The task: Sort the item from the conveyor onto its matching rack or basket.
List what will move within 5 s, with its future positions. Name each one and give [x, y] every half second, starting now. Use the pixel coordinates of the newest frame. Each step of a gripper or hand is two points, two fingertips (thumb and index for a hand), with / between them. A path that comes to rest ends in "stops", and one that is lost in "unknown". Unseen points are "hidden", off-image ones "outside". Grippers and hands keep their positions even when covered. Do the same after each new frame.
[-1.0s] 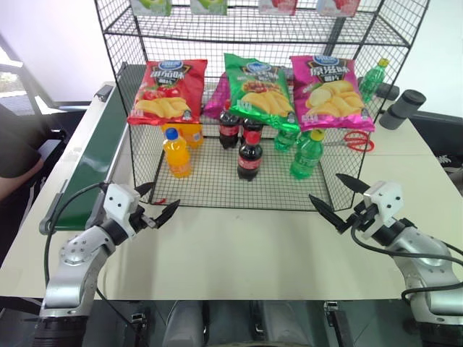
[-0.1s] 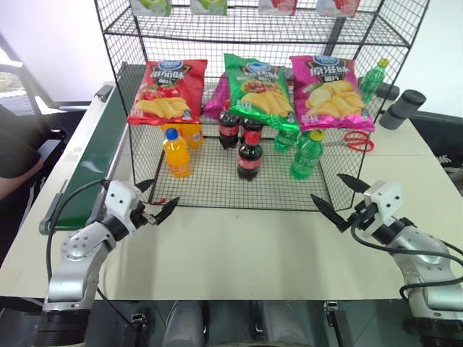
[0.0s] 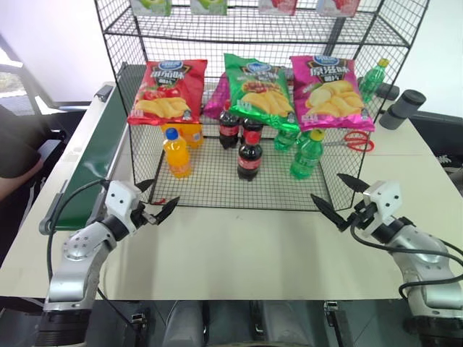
cola bottle with red cap: [250, 157] [250, 157] [250, 157] [248, 158] [226, 161] [130, 113] [86, 43] [120, 57] [116, 69] [110, 80] [102, 93]
left gripper: [155, 179]/[180, 196] [154, 180]/[179, 196] [151, 184]/[176, 201] [151, 178]/[177, 195] [152, 176]/[177, 192] [151, 177]/[177, 193] [130, 177]/[159, 189] [94, 177]/[128, 182] [71, 181]/[107, 180] [54, 186]/[92, 181] [56, 181]/[94, 178]
right gripper: [337, 173]/[310, 194] [331, 174]/[306, 194] [328, 173]/[304, 194] [326, 170]/[301, 190] [323, 168]/[299, 189] [322, 167]/[297, 188] [313, 162]/[289, 183] [304, 160]/[281, 181] [302, 158]/[279, 179] [297, 156]/[275, 178] [291, 157]/[270, 178]
human hand: outside outside [219, 172]/[230, 181] [242, 158]/[257, 166] [215, 152]/[223, 153] [101, 97]/[118, 82] [64, 26]/[79, 16] [103, 30]/[118, 28] outside outside outside

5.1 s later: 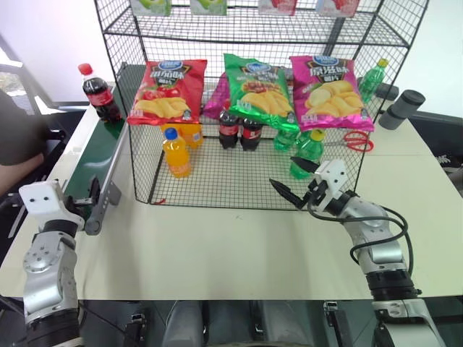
cola bottle with red cap: [101, 95] [91, 113] [82, 133] [73, 156] [66, 170] [89, 154] [203, 186] [235, 193] [243, 193] [249, 172] [241, 158]
left gripper: [57, 180]/[95, 177] [58, 176]/[96, 172] [57, 177]/[95, 174] [57, 180]/[96, 180] [58, 177]/[97, 180] [85, 164]/[118, 166] [200, 188]/[219, 209] [229, 190]/[243, 217] [235, 185]/[251, 219] [190, 181]/[209, 204] [164, 174]/[190, 191]
right gripper: [290, 157]/[269, 179] [281, 160]/[260, 184] [269, 169]/[251, 196] [264, 175]/[248, 203] [261, 180]/[245, 208] [257, 178]/[242, 207] [245, 177]/[233, 207] [246, 178]/[233, 207] [249, 181]/[235, 206] [257, 162]/[239, 180] [251, 153]/[229, 162]

